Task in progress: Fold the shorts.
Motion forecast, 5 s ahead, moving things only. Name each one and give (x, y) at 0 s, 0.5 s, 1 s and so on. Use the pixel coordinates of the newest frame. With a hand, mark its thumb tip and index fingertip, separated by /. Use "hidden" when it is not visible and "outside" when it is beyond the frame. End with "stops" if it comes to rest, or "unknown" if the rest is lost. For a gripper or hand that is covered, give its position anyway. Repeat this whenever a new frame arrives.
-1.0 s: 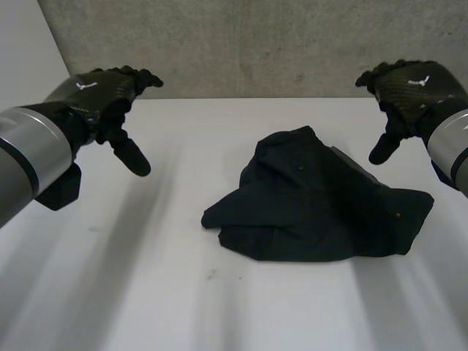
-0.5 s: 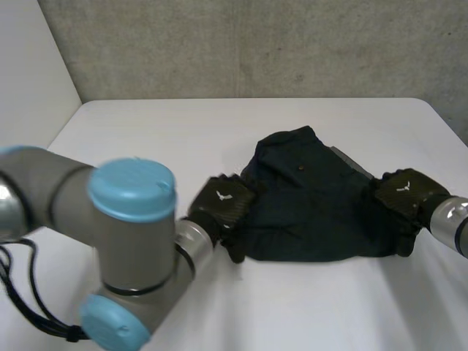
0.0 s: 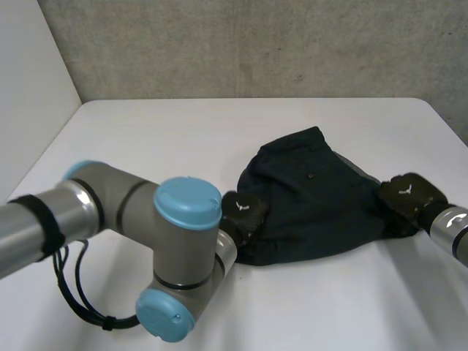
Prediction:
dark green shorts: (318, 200) (406, 161) (379, 192) (353, 223) (337, 242) (337, 242) (297, 230) (230, 210) (217, 205) (218, 203) (217, 182)
left robot hand: (250, 245)/(264, 217) (159, 48)/(181, 15) (200, 117)/(220, 84) (240, 187)/(259, 154) (272, 238)/(291, 206) (291, 264)/(314, 230) (256, 228)/(274, 191) (184, 150)/(193, 112) (180, 180)/(188, 133) (193, 237)/(202, 180) (188, 218)/(198, 165)
right robot hand: (393, 232)/(380, 205) outside outside outside (307, 156)/(286, 109) (372, 188)/(355, 158) (359, 210)/(345, 178) (294, 224)/(284, 180) (283, 241)/(269, 195) (287, 258)/(266, 213) (291, 219)/(270, 178)

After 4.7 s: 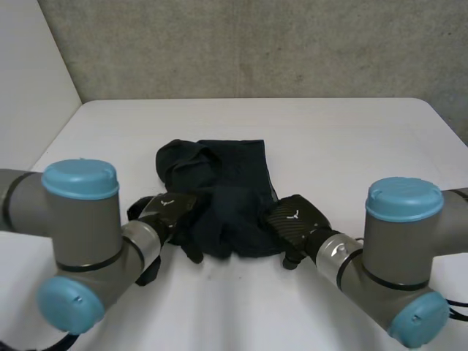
dark green shorts: (219, 203) (215, 168) (212, 133) (210, 130) (212, 176) (211, 205) (211, 208) (217, 215) (222, 222) (220, 189) (226, 192)
left robot hand: (198, 260)/(208, 199) (182, 190)/(191, 143) (165, 121)/(174, 86) (155, 115)/(166, 82) (156, 206)/(170, 155) (154, 270)/(168, 217) (144, 281)/(156, 244) (126, 276)/(139, 241) (108, 272)/(122, 238) (118, 157)/(126, 137) (125, 206)/(135, 182)
right robot hand: (288, 265)/(265, 221) (293, 189)/(273, 149) (298, 112)/(281, 78) (301, 104)/(285, 73) (301, 199)/(283, 166) (302, 257)/(284, 223) (308, 258)/(290, 224) (319, 257)/(299, 226) (330, 256)/(309, 227) (303, 174)/(290, 149) (303, 214)/(287, 188)

